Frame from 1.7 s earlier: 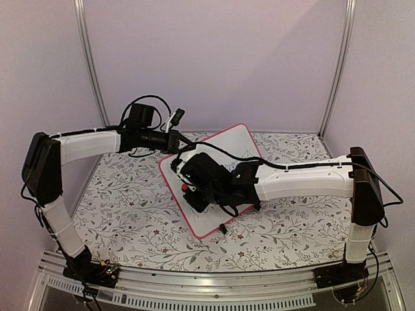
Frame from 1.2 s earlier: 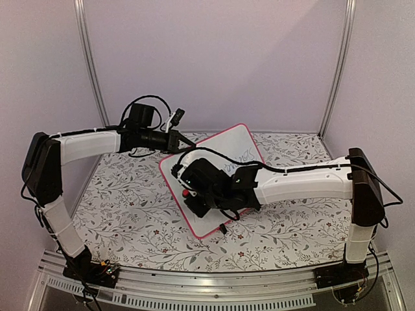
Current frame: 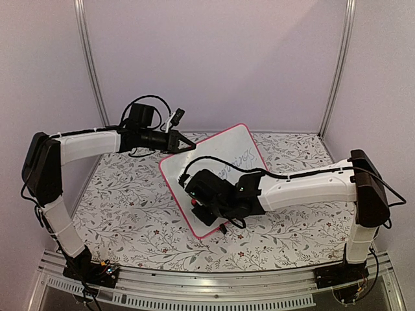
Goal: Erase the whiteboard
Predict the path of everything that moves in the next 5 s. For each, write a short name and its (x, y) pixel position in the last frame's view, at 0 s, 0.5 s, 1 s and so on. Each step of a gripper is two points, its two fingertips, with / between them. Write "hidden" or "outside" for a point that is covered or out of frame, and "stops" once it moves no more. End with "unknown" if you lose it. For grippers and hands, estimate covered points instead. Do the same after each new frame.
red and black eraser: (199, 207) (202, 205) (194, 199) (190, 197) (195, 203) (198, 200) (197, 187) (196, 188) (200, 197) (202, 198) (198, 187)
robot's right gripper: (200, 205)/(204, 201) (205, 204)/(209, 199) (190, 189)/(195, 184) (189, 193)/(193, 189) (195, 201)/(200, 197) (202, 204)/(207, 199) (197, 184)/(202, 179) (196, 187)/(200, 183) (199, 196)/(204, 191) (204, 200)/(208, 196) (197, 185)/(202, 181)

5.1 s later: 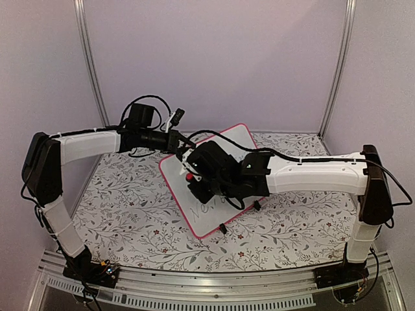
red and black eraser: (195, 183) (192, 187) (198, 193) (202, 198) (204, 199) (197, 184) (197, 192) (202, 198) (207, 202) (203, 195) (189, 188)
robot's right gripper: (195, 182)/(200, 177) (192, 186)/(197, 182) (198, 192)/(203, 187) (202, 198)/(206, 194) (207, 202)/(212, 198) (198, 182)/(203, 178) (195, 191)/(200, 186) (202, 198)/(207, 193) (206, 202)/(211, 198) (201, 191)/(206, 187) (190, 187)/(194, 182)

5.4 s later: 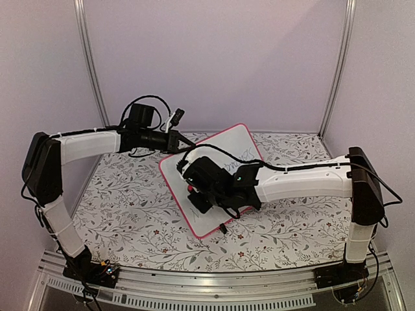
red and black eraser: (196, 194) (203, 200) (212, 192) (213, 180) (205, 184) (207, 187) (211, 193) (213, 194) (206, 184) (204, 186) (209, 192)
robot's right gripper: (197, 193)/(202, 188) (206, 200)/(211, 196) (215, 196)/(220, 191) (209, 181)/(214, 177) (204, 182)/(209, 178) (206, 188)/(210, 184) (209, 194)/(214, 190) (213, 197)/(218, 193) (202, 176)/(207, 172) (200, 183)/(205, 179) (208, 191)/(213, 188)

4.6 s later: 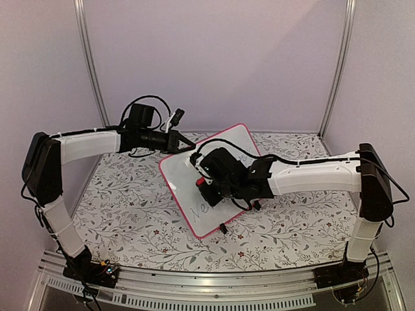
red and black eraser: (206, 188) (211, 193) (220, 196) (224, 179) (219, 175) (217, 174) (219, 177) (221, 181) (223, 183) (224, 183) (225, 188)
robot's right gripper: (205, 188)/(210, 184) (210, 193)/(215, 189) (220, 196)/(224, 192) (226, 179)/(231, 175) (214, 170)/(219, 167) (216, 171)/(221, 167) (217, 175)/(222, 172) (221, 180)/(226, 177) (221, 182)/(226, 179) (222, 183)/(227, 180) (223, 187)/(228, 184)

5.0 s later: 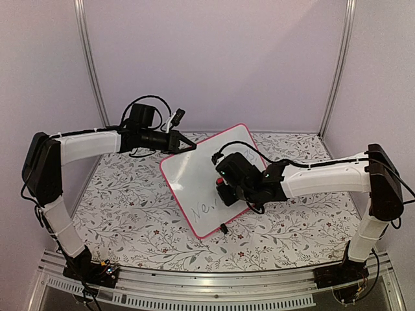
red and black eraser: (225, 188) (228, 184) (230, 181) (231, 178) (228, 164) (228, 165) (228, 171) (230, 176) (232, 180) (234, 183) (235, 184)
robot's right gripper: (223, 187)/(228, 184) (228, 192)/(233, 189) (229, 180)/(234, 176) (232, 177)/(237, 174) (229, 160)/(234, 157) (222, 165)/(227, 162) (224, 171)/(230, 169) (228, 176)/(233, 174) (230, 180)/(235, 178) (230, 183)/(235, 181) (233, 187)/(238, 184)

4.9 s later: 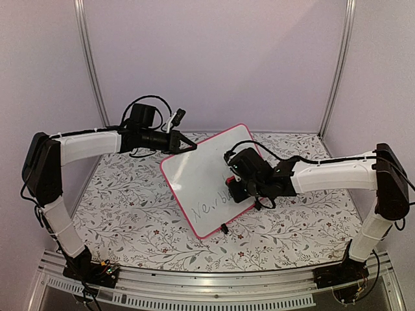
red and black eraser: (235, 187) (230, 168) (227, 172) (229, 178) (233, 184) (236, 188) (227, 174) (225, 170) (228, 173) (234, 178) (239, 182)
robot's right gripper: (232, 187)/(237, 184) (225, 168)/(231, 165) (223, 172)/(228, 169) (226, 179)/(232, 176) (228, 183)/(233, 181) (234, 190)/(239, 187) (223, 162)/(229, 159) (221, 168)/(226, 165) (224, 175)/(230, 172) (232, 186)/(237, 183) (236, 183)/(241, 180)

